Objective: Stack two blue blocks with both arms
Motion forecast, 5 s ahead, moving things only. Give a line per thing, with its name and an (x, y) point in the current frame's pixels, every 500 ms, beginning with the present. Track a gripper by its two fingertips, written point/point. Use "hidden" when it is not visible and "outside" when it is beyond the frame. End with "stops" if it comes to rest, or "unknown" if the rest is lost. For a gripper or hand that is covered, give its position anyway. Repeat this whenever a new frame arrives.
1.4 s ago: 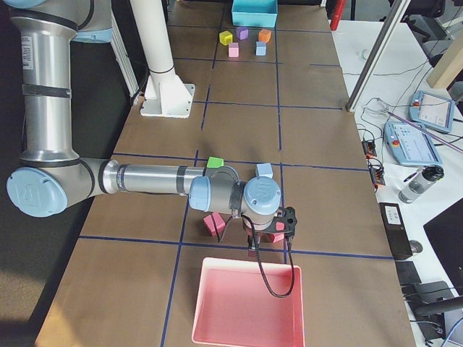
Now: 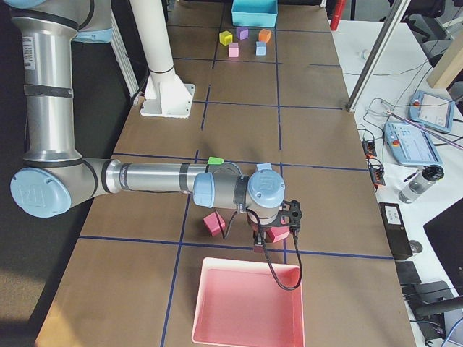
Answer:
light blue block: (264, 173) (264, 173) (264, 173) (264, 173) (264, 173) (264, 173) (267, 166) (270, 156) (271, 141) (261, 109) (256, 101)
robot's right gripper: (261, 216)/(261, 243) (278, 198)/(281, 224) (279, 168)/(280, 190) (270, 157)/(272, 176) (262, 157)/(265, 174) (261, 160)/(265, 176) (259, 165)/(263, 180) (262, 163)/(265, 172) (269, 134)/(271, 142) (259, 106)/(260, 114) (252, 95)/(252, 101)

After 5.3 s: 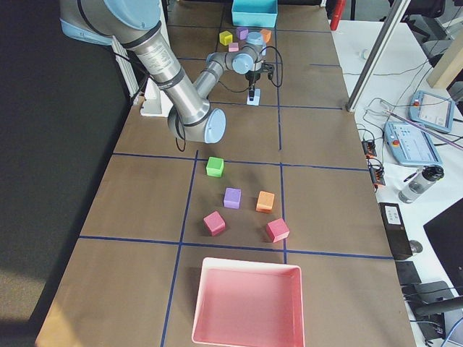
robot's left gripper: outside outside outside outside outside (265, 6)/(264, 12) (263, 24)/(263, 31) (260, 38)/(261, 46) (259, 43)/(259, 51) (256, 48)/(256, 53) (254, 43)/(255, 48)
robot's right gripper: (252, 95)/(251, 101) (255, 99)/(255, 105) (256, 95)/(256, 104) (260, 89)/(260, 100) (271, 79)/(269, 91) (278, 75)/(276, 89) (285, 97)/(287, 112) (289, 118)/(293, 135) (292, 121)/(296, 139) (294, 121)/(297, 139) (290, 135)/(294, 155)

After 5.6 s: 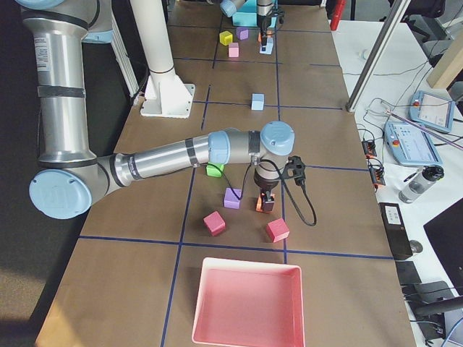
light blue block: (266, 46) (264, 59) (262, 71) (261, 81) (261, 88) (260, 90) stops
robot's left gripper: (262, 44)/(262, 50) (258, 62)/(258, 68) (258, 71)/(258, 77) (259, 82)/(259, 88) (256, 88)/(256, 94) (256, 89)/(256, 96) (256, 89)/(256, 96) (256, 87)/(256, 97) (257, 74)/(258, 84) (257, 44)/(258, 52) (266, 13)/(263, 21)
robot's right gripper: (261, 182)/(265, 206) (252, 196)/(255, 220) (247, 209)/(249, 234) (248, 220)/(250, 246) stops

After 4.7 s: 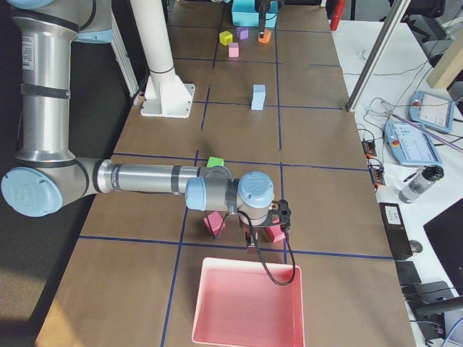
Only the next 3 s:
robot's left gripper: (261, 28)/(260, 37) (268, 2)/(265, 9) outside outside outside stops

